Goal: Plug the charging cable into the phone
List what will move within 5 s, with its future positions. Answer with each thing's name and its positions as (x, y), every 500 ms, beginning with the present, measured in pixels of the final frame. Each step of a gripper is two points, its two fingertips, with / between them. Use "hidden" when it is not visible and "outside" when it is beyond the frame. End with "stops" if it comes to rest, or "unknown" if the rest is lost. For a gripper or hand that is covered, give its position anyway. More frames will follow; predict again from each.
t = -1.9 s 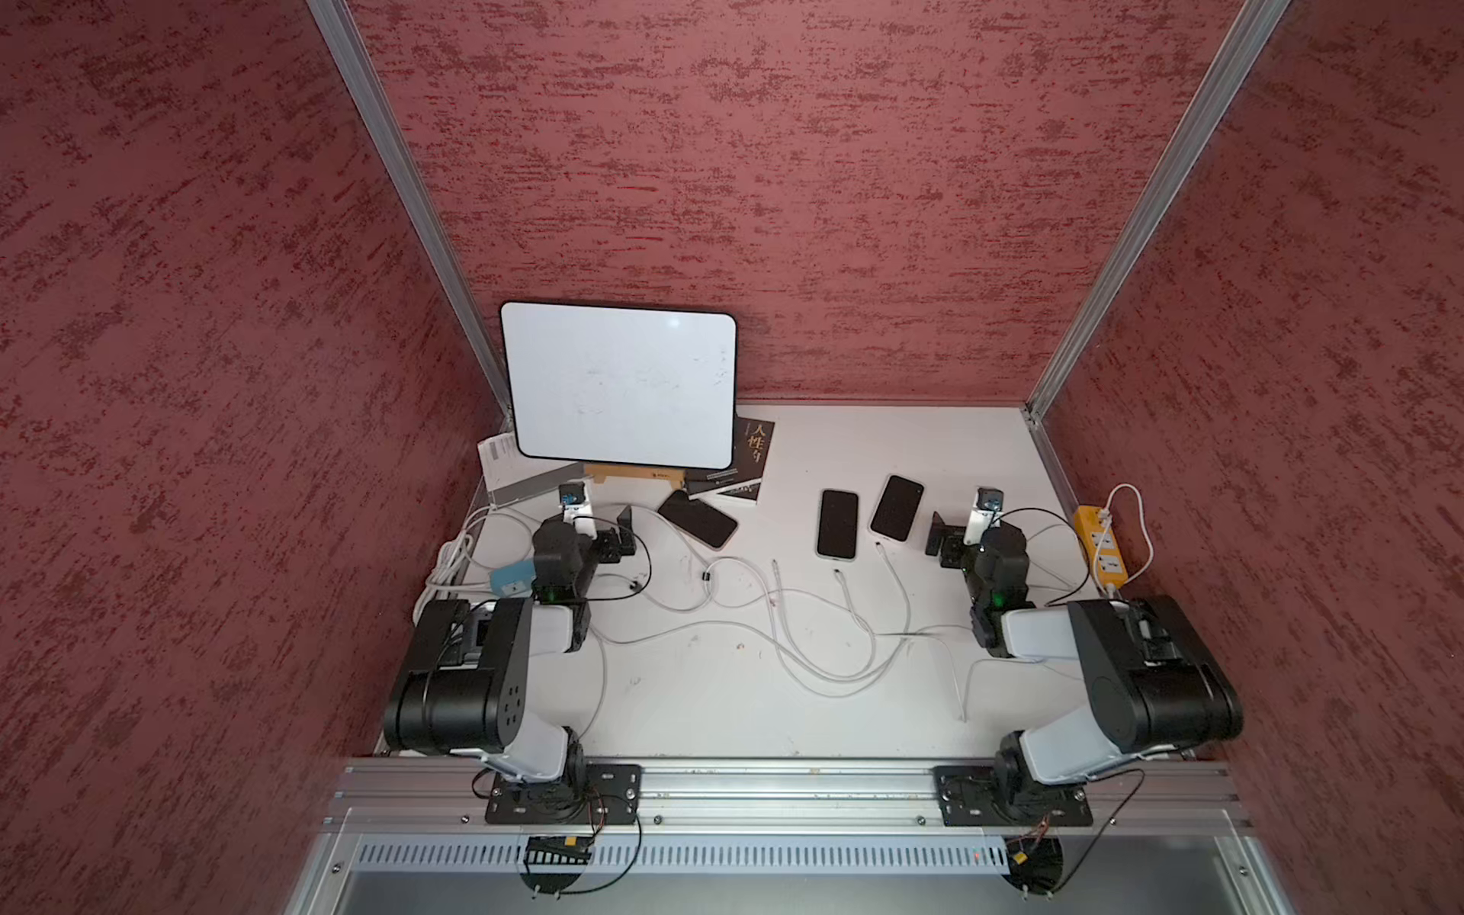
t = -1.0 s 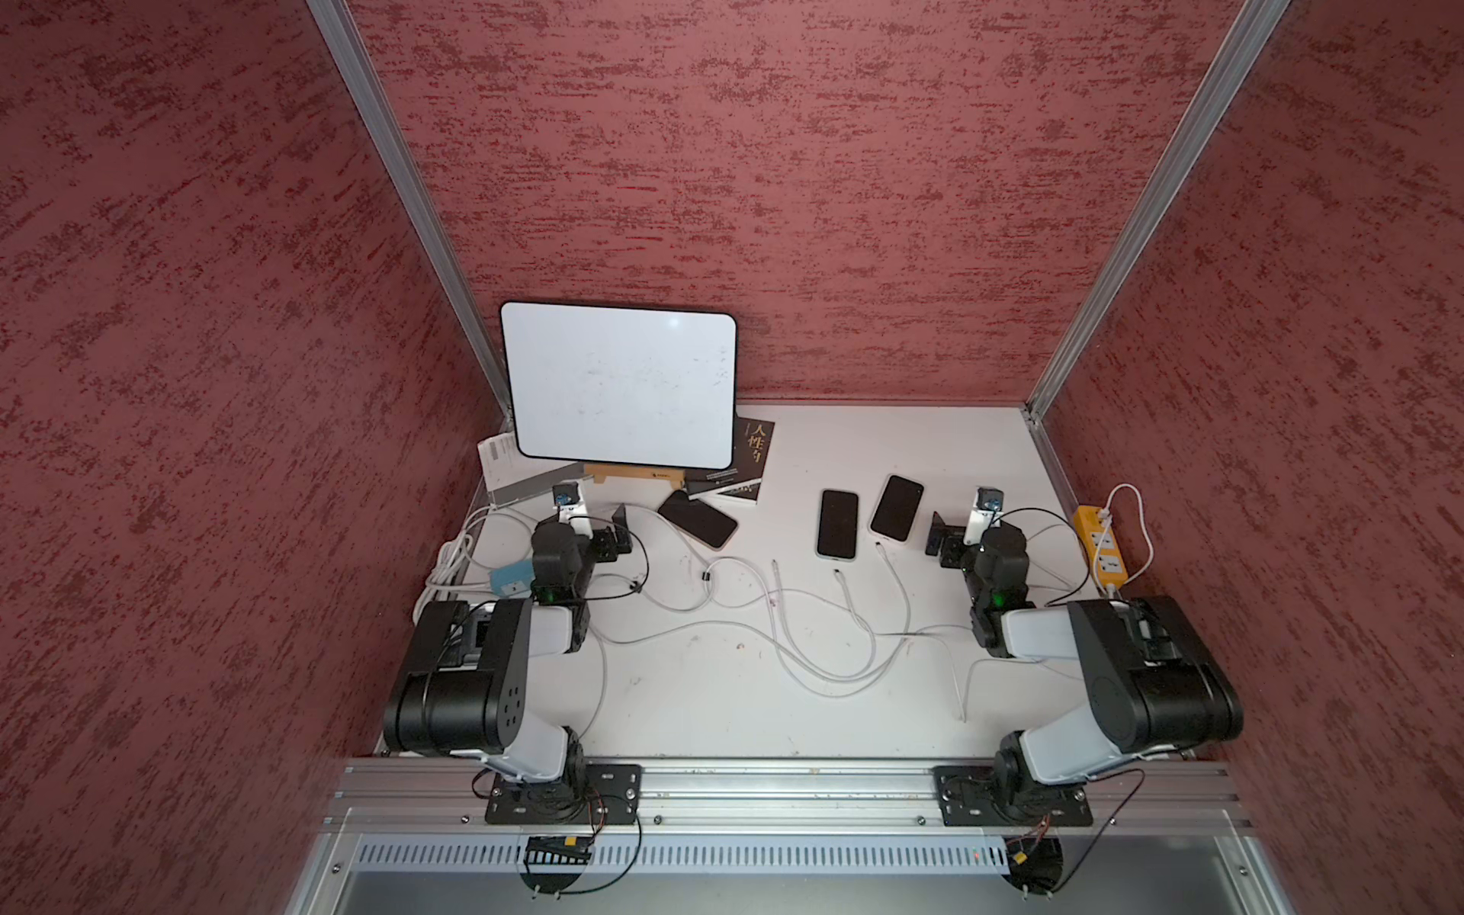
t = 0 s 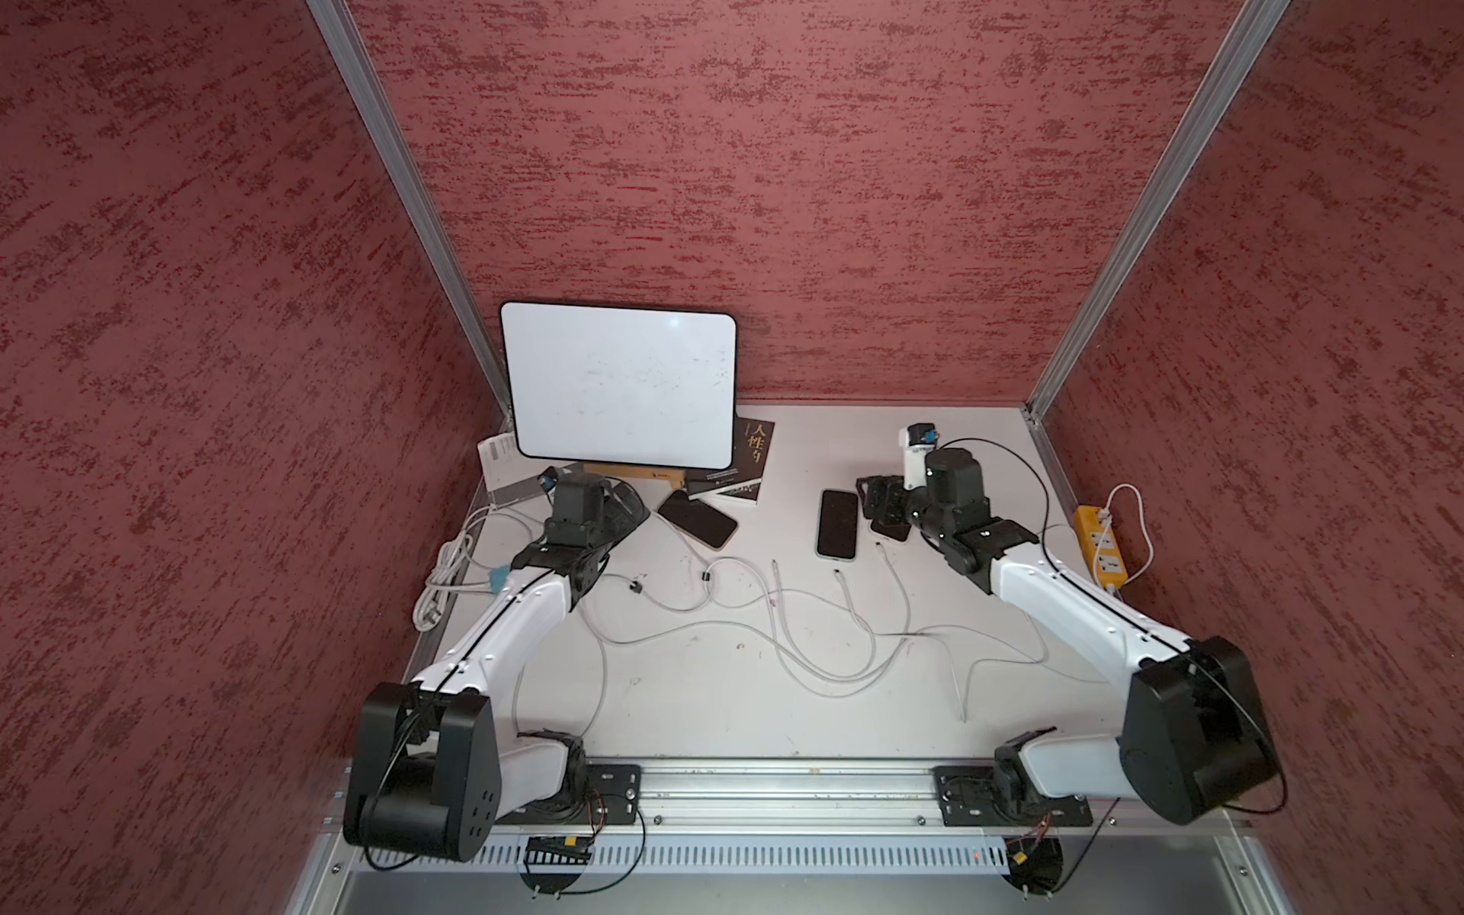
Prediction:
black smartphone: (698, 517) (698, 517) (698, 517) (698, 517) (692, 524) (680, 538) stops
robot's left gripper: (591, 533)/(633, 498) (683, 521)/(728, 492) (687, 541)/(729, 514) (687, 539)/(729, 512) (680, 542)/(716, 518) (659, 566)/(692, 544) (660, 563)/(693, 540) (661, 558)/(694, 533) stops
robot's right gripper: (859, 482)/(903, 480) (819, 532)/(863, 522) (816, 539)/(861, 530) (812, 542)/(857, 533) (810, 543)/(855, 534) (795, 561)/(835, 550) (757, 591)/(788, 578) (761, 594)/(787, 584) (762, 579)/(781, 573) stops

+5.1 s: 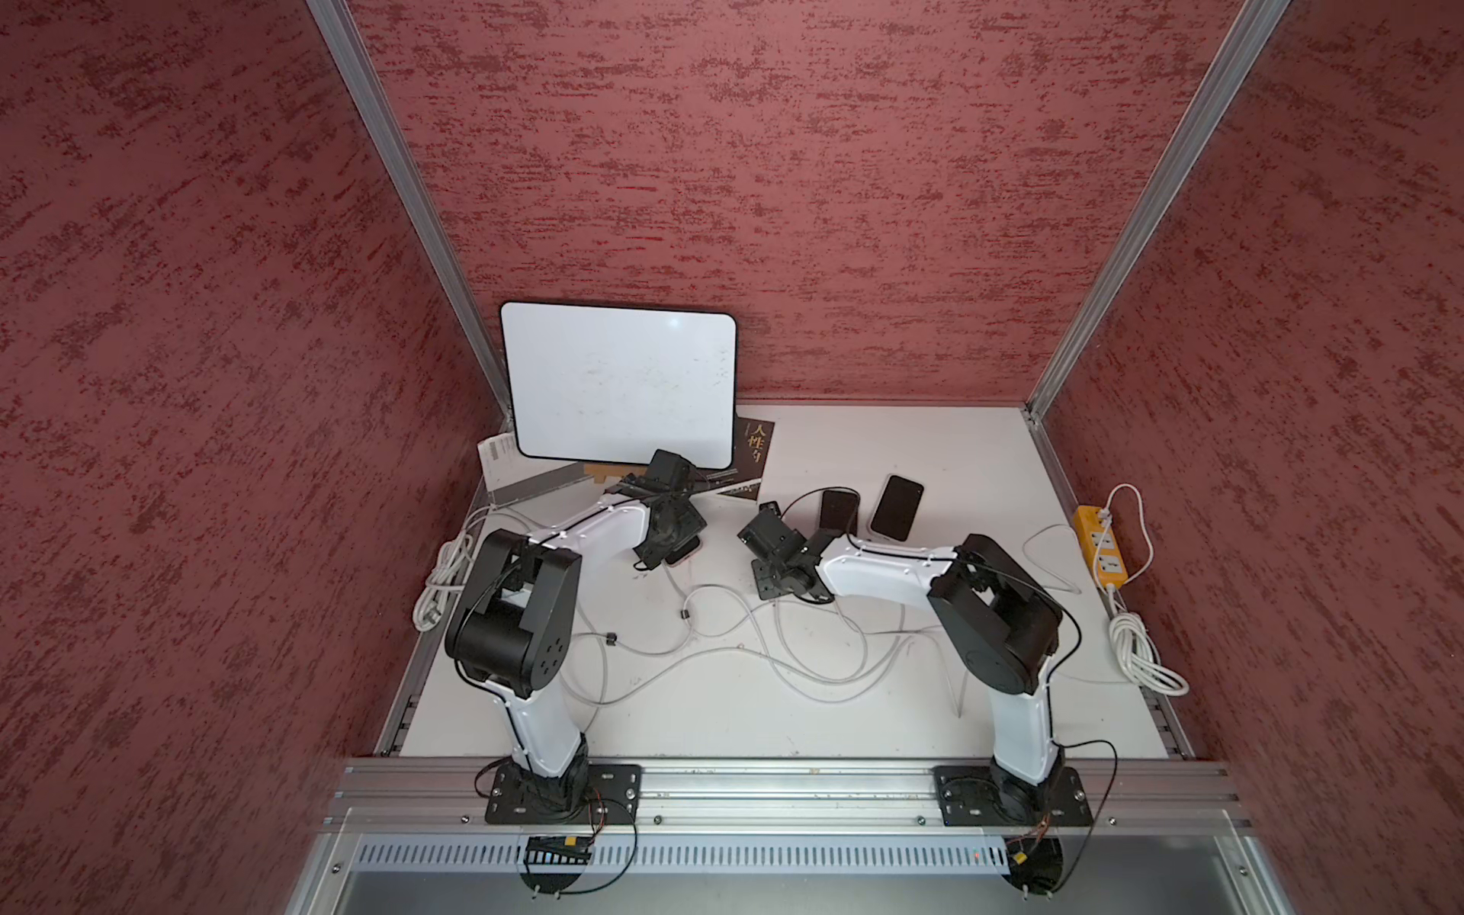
black smartphone: (673, 533) (673, 533) (675, 520) (690, 470) (695, 469) (695, 478) stops
robot's left gripper: (660, 551)/(692, 526) (660, 551)/(692, 525) (663, 540)/(696, 514) (677, 499)/(715, 476) (685, 504)/(723, 480) (684, 516)/(720, 490) stops
robot's right gripper: (768, 577)/(784, 573) (774, 577)/(779, 576) (771, 556)/(773, 555) (747, 585)/(748, 583) (727, 571)/(729, 569) (714, 547)/(715, 546) stops

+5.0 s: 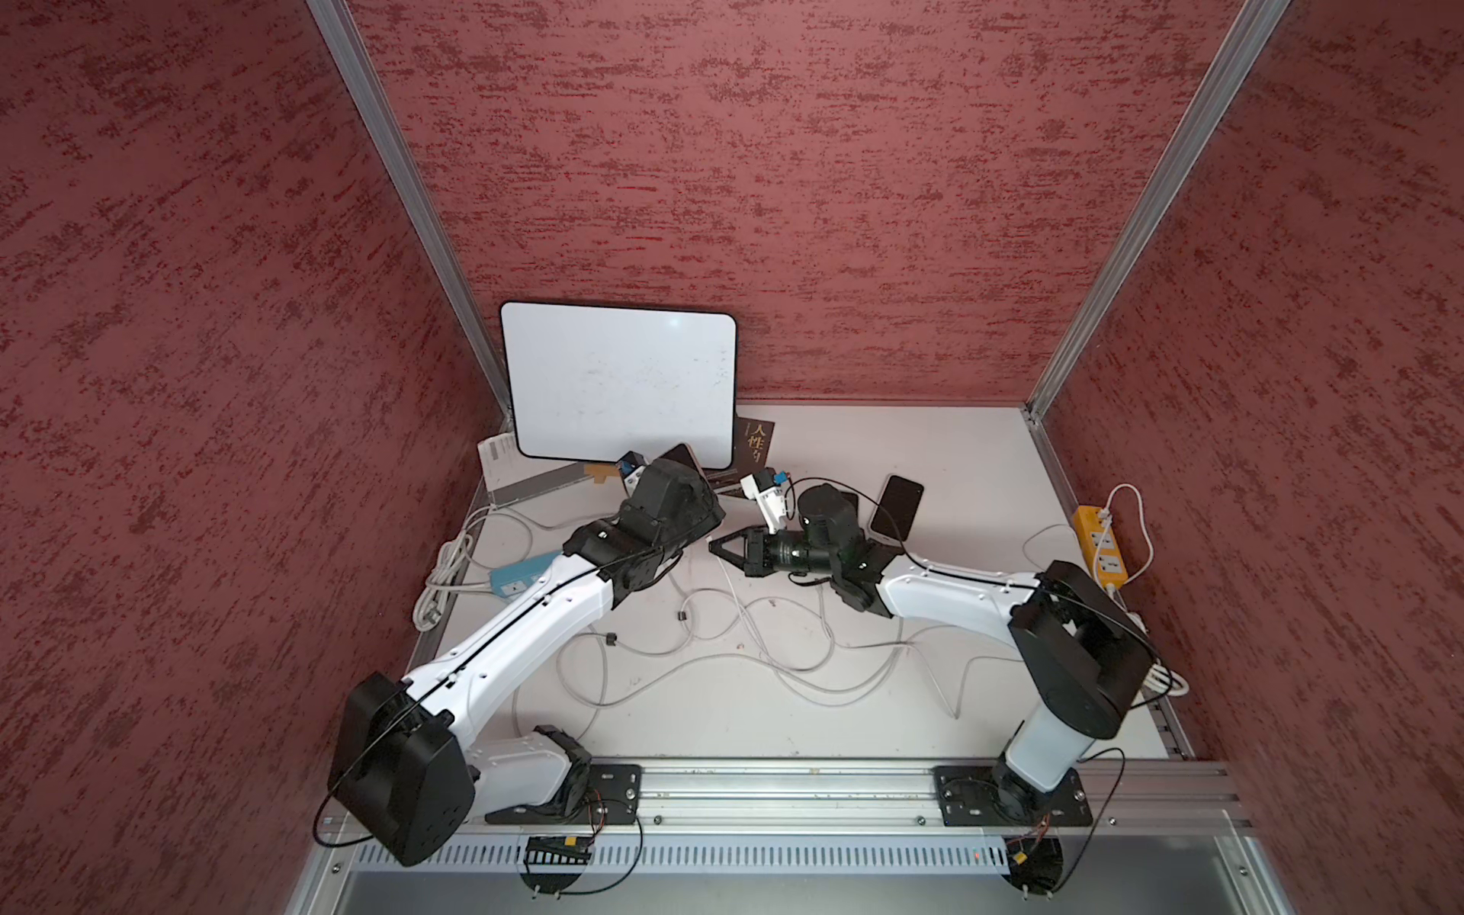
black smartphone: (689, 485) (683, 482) (695, 499) (697, 523) (695, 538) stops
black smartphone: (837, 524) (837, 524) (837, 524) (837, 524) (837, 524) (837, 524) (837, 524) (837, 524) (837, 524) (821, 524) (775, 522)
robot's left gripper: (680, 524)/(716, 498) (676, 521)/(711, 494) (681, 535)/(717, 507) (676, 544)/(710, 517) (681, 564)/(714, 539) (676, 562)/(718, 531) (672, 534)/(721, 504) (675, 554)/(725, 528) (676, 553)/(725, 527) (685, 549)/(728, 526) (718, 530)/(752, 508)
robot's right gripper: (713, 542)/(714, 542) (708, 534)/(710, 533) (715, 522)/(732, 519) (765, 552)/(788, 547) (786, 554)/(812, 551) (798, 549)/(845, 549) (802, 519)/(854, 521) (816, 518)/(866, 522) (818, 525)/(859, 530) (804, 531)/(842, 532) (757, 534)/(785, 523)

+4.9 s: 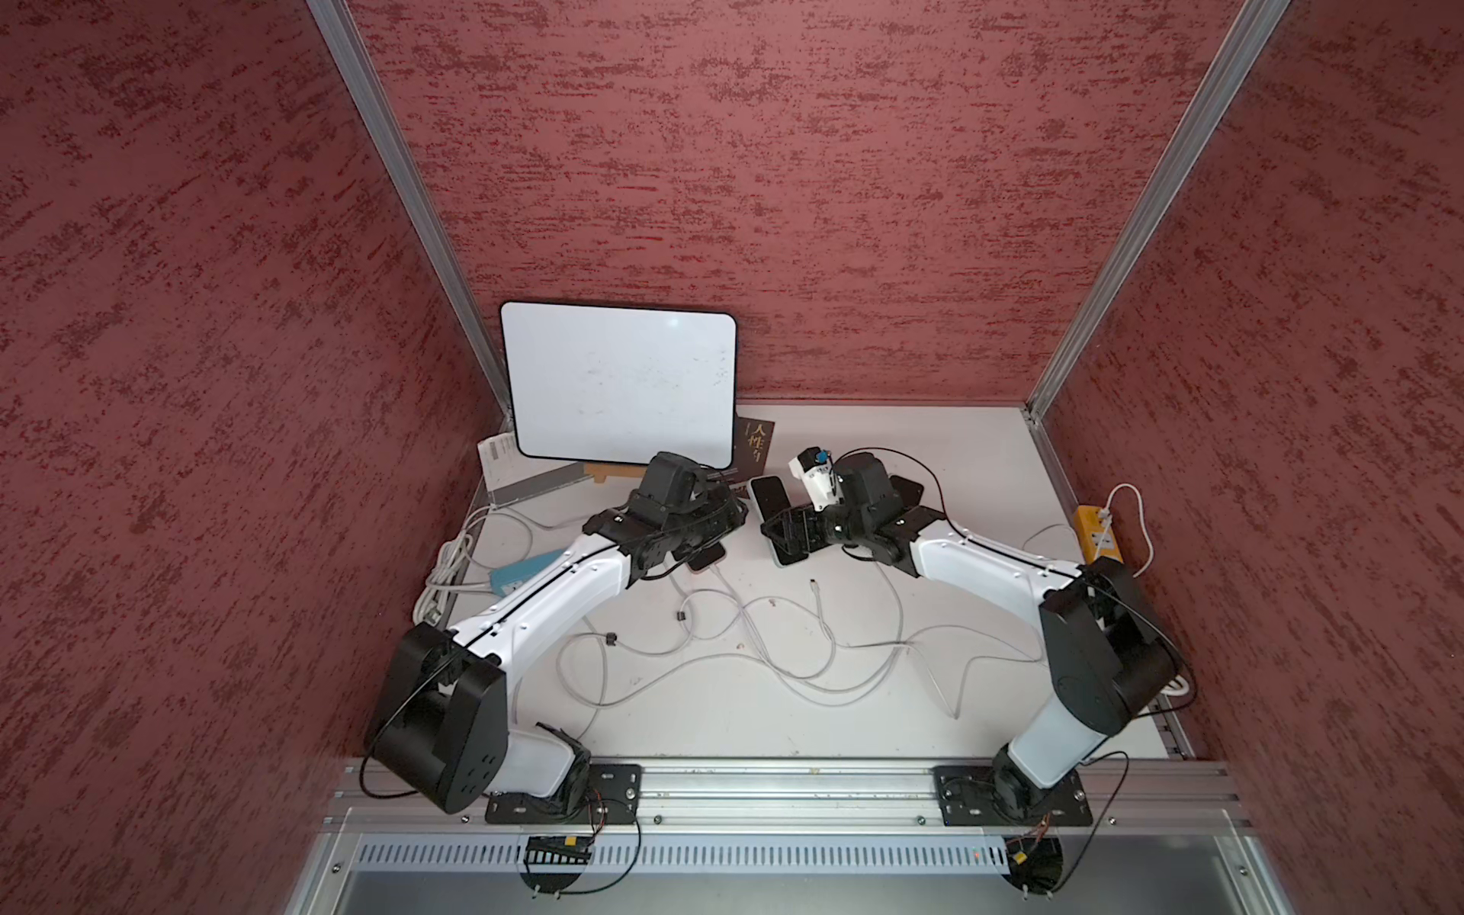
black smartphone: (778, 519) (764, 531) (762, 535) (720, 526) (693, 532) (691, 533) (691, 533) (691, 533) (691, 533) (692, 530) (695, 518)
robot's left gripper: (712, 533)/(747, 510) (734, 529)/(758, 514) (761, 526)/(765, 524) (742, 514)/(746, 512) (671, 541)/(676, 538) (672, 542)/(676, 539) (672, 545)/(676, 541) (673, 546)/(677, 543) (673, 546)/(677, 543) (677, 543)/(681, 540) (688, 505)/(692, 503)
robot's right gripper: (762, 529)/(792, 519) (750, 542)/(776, 529) (749, 547)/(773, 533) (746, 540)/(774, 525) (810, 567)/(840, 563) (807, 595)/(829, 590) (807, 592)/(824, 587) (813, 593)/(825, 589) (814, 590)/(820, 588) (785, 571)/(790, 569) (773, 593)/(776, 589)

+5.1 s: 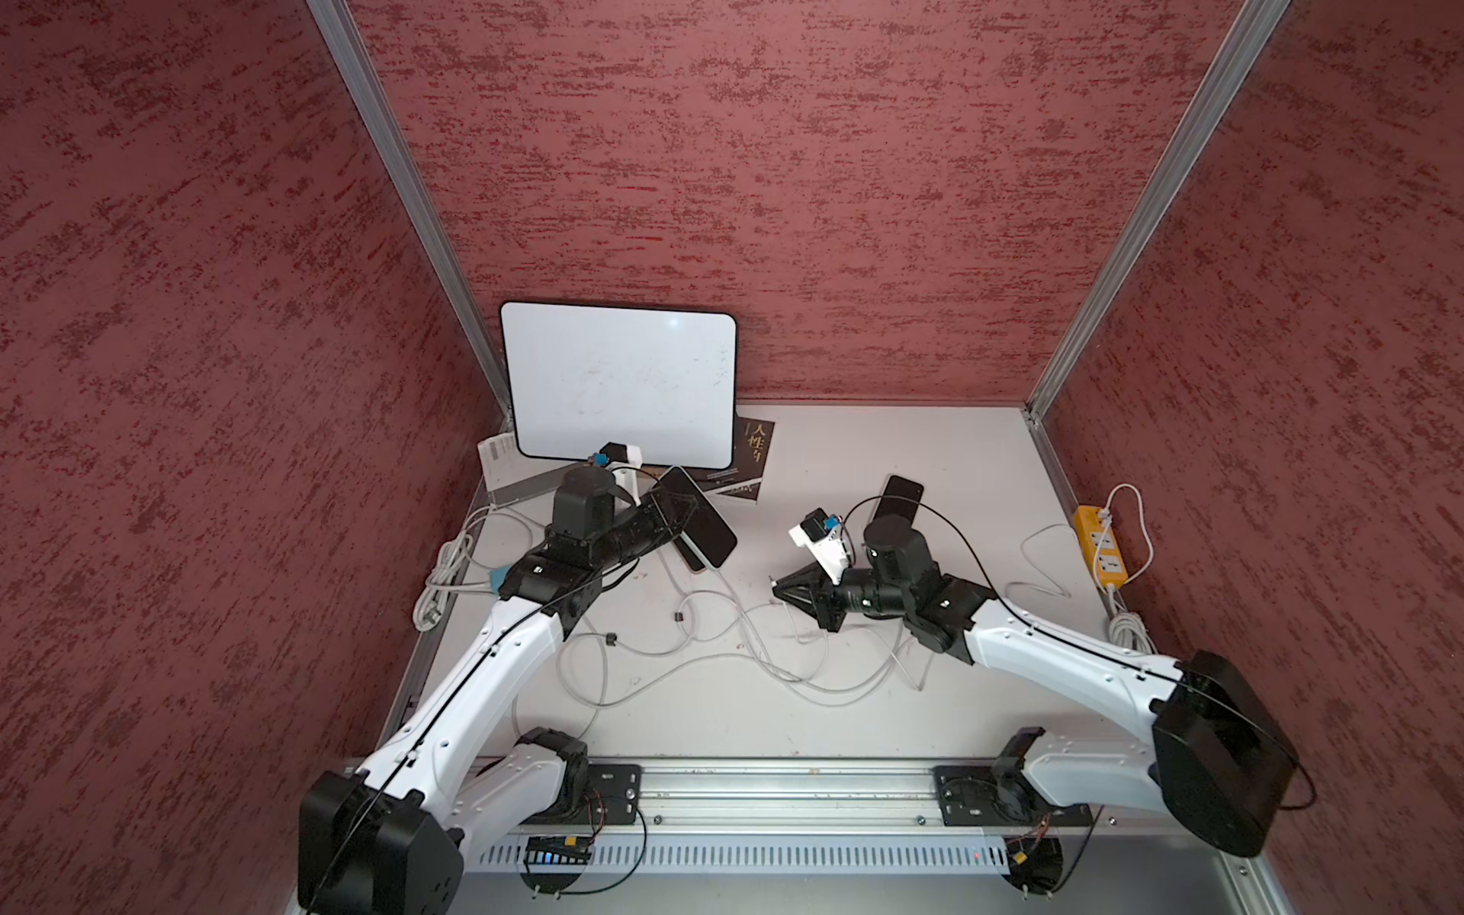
black smartphone: (695, 517) (708, 519) (717, 523) (720, 531) stops
robot's left gripper: (691, 503)/(695, 501) (707, 508)/(710, 505) (716, 514)/(719, 511) (714, 523)/(717, 519) stops

